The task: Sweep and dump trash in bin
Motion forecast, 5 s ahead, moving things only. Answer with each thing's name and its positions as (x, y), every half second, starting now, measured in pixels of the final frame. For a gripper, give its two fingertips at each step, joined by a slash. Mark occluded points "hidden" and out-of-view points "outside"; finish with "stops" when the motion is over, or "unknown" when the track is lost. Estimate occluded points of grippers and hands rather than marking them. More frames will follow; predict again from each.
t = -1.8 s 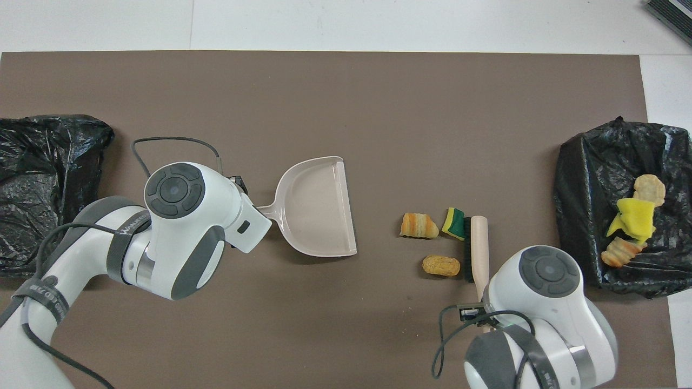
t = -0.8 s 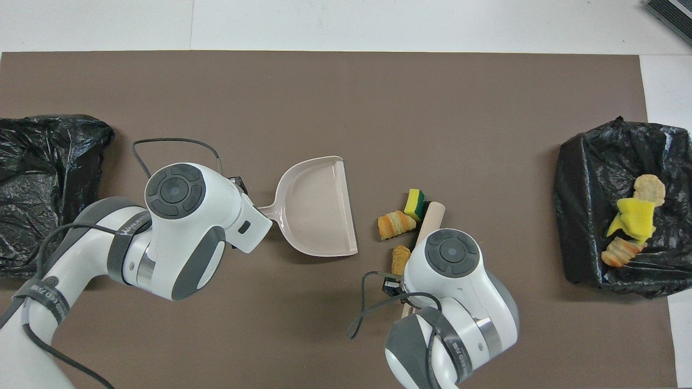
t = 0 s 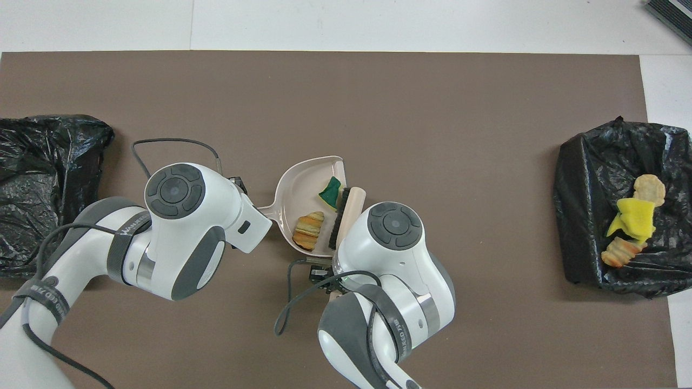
beige dustpan: (304, 206) (304, 206) (304, 206) (301, 214) (301, 214) (301, 211) (288, 186) (239, 155) (124, 146) (22, 167) (7, 206)
beige hand brush with black bristles: (341, 246) (367, 251) (393, 299) (390, 311) (360, 280) (337, 279) (361, 275) (360, 287) (338, 313) (340, 320) (339, 322)
green and yellow sponge piece: (330, 192) (324, 194) (324, 194) (325, 200) (325, 200) (316, 188) (293, 164) (235, 133) (114, 123) (10, 133) hidden
striped croissant piece: (308, 229) (308, 229) (308, 229) (305, 235) (305, 236) (299, 225) (287, 203) (239, 175) (124, 165) (18, 175) hidden
golden brown nugget: hidden hidden (393, 267) (393, 267) (357, 237) (319, 213) (310, 188) (261, 152) (144, 136) (41, 146) hidden
robot's left gripper: (247, 222)/(246, 208) (247, 222)/(246, 208) (247, 222)/(246, 208) (245, 222)/(245, 208) (245, 223)/(245, 209) (246, 226)/(244, 213) (238, 221)/(233, 209) (197, 201)/(189, 190) (60, 205)/(48, 196) outside outside
robot's right gripper: (342, 292)/(330, 290) (371, 298)/(358, 295) (388, 347)/(377, 339) (367, 351)/(358, 342) (347, 323)/(336, 317) (343, 324)/(331, 325) (392, 320)/(379, 323) (379, 335)/(366, 338) (352, 361)/(340, 363) stops

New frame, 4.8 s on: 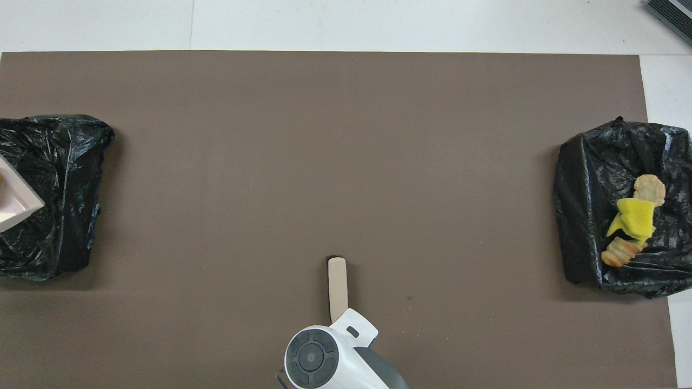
beige dustpan: (9, 197) (5, 221) (2, 226) hidden hidden (9, 147) (64, 134) (165, 137) (281, 149) (332, 162) (349, 176)
golden brown nugget: hidden (24, 213) (30, 218) (35, 223) (35, 224) (36, 224) (36, 224) hidden (36, 224) stops
robot's left gripper: outside outside outside outside outside outside outside (103, 188)/(91, 174) (253, 205)/(238, 198) (337, 208)/(323, 207) (353, 218)/(339, 217)
robot's right gripper: (352, 366)/(340, 367) (352, 365)/(340, 367) (351, 365)/(339, 366) (353, 363)/(333, 366) (350, 351)/(307, 354) (369, 317)/(321, 318) (442, 258)/(388, 268) (540, 204)/(484, 216) (602, 190)/(541, 196) (668, 186)/(605, 186) (679, 187)/(616, 184)

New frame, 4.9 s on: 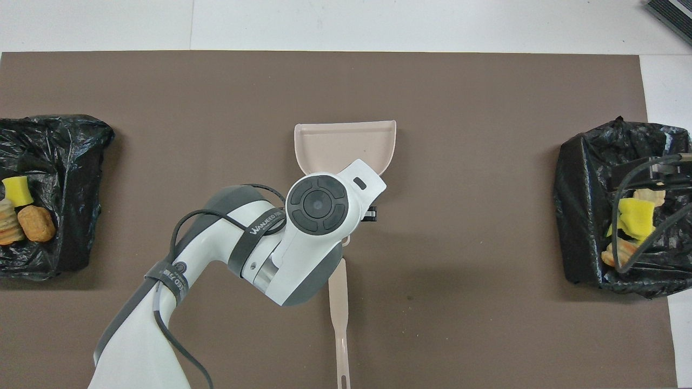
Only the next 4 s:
beige dustpan: (346, 173) (359, 186) stops
robot's left gripper: (350, 214)/(335, 214) (359, 228)/(345, 226) (357, 226)/(343, 225) (342, 212)/(300, 215) (254, 195)/(206, 202) (172, 195)/(119, 198) (114, 198)/(61, 198) (72, 197)/(13, 196) (33, 193)/outside

